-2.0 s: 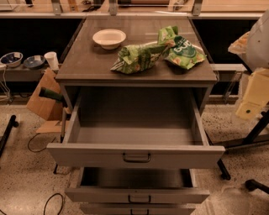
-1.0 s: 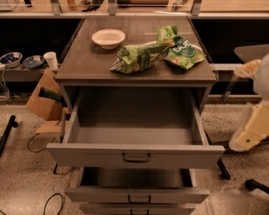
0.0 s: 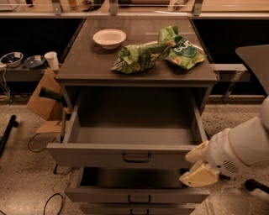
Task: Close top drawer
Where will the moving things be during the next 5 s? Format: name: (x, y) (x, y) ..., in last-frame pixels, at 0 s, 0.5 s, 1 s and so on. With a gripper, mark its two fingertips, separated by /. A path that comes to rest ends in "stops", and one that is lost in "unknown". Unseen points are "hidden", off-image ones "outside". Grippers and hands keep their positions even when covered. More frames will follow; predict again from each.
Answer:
grey top drawer: (136, 130) (136, 130) (136, 130) (136, 129) (136, 125) (136, 121) stops
robot gripper with yellow fingers: (186, 157)/(181, 179) (172, 173)/(172, 179) (163, 172)/(166, 180) (160, 164)/(162, 172) (158, 158)/(161, 165) (156, 151)/(159, 158) (152, 141)/(154, 148) (140, 125)/(143, 131) (142, 119)/(145, 126) (151, 119)/(153, 125) (159, 118)/(162, 125)

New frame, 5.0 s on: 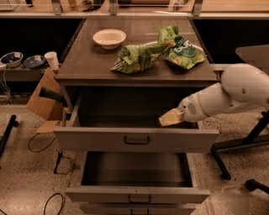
grey top drawer: (136, 119) (136, 119) (136, 119) (136, 118) (136, 117) (136, 114) (136, 111) (136, 109) (136, 108) (136, 107) (136, 106)
robot gripper with yellow fingers: (159, 118)/(162, 125) (174, 133)/(177, 140) (177, 146)/(179, 153) (175, 150)/(178, 156) (174, 149)/(176, 155) (171, 143)/(173, 150) (168, 138)/(170, 144) (163, 131)/(165, 137) (160, 124)/(161, 131) (157, 121)/(158, 128) (156, 118)/(156, 125)

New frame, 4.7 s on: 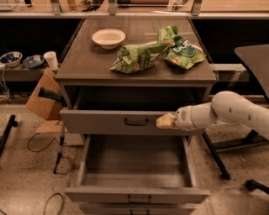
robot gripper with yellow fingers: (156, 121)/(157, 127) (155, 117)/(156, 124) (154, 114)/(154, 121) (151, 110)/(150, 116) (145, 102)/(144, 109) (137, 94)/(136, 101) (138, 94)/(137, 100) (146, 98)/(145, 104) (156, 104)/(156, 111) (164, 111)/(164, 117) (164, 114)/(165, 120)

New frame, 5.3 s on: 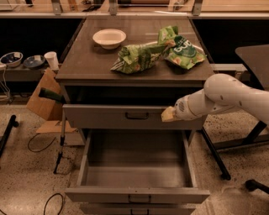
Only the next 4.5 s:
robot gripper with yellow fingers: (161, 115)/(163, 121) (158, 113)/(159, 119) (154, 112)/(155, 118) (151, 110)/(152, 116) (149, 108)/(150, 114) (148, 107)/(149, 113) (148, 107)/(148, 113) (155, 110)/(156, 116) (165, 114)/(166, 121) (172, 117)/(173, 123)

